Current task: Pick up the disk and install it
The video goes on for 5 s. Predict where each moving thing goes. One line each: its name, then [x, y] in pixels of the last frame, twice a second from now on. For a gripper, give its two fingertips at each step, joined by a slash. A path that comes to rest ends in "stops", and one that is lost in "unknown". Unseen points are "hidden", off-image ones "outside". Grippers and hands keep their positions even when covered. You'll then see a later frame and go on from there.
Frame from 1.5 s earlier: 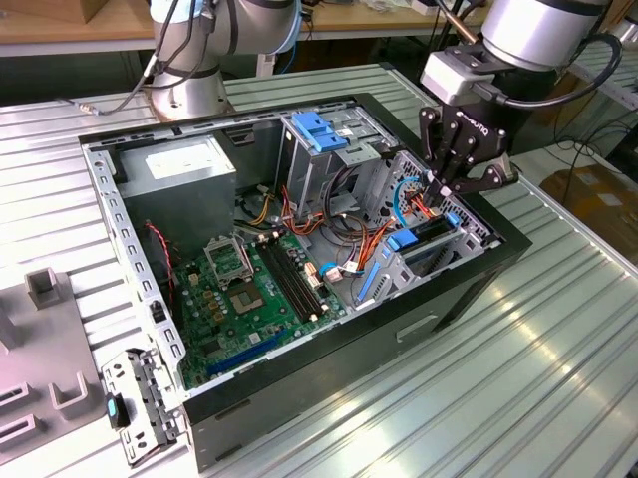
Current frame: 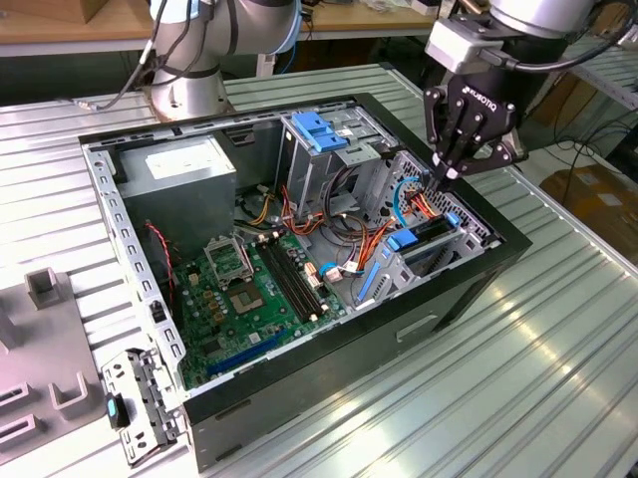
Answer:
gripper: [441, 186]/[442, 186] [442, 184]/[442, 185] [436, 177]/[436, 177] [428, 171]/[429, 171] [428, 174]/[429, 174] [426, 173]/[430, 176] [423, 173]/[432, 179] [426, 168]/[435, 174] [422, 172]/[430, 178] stops

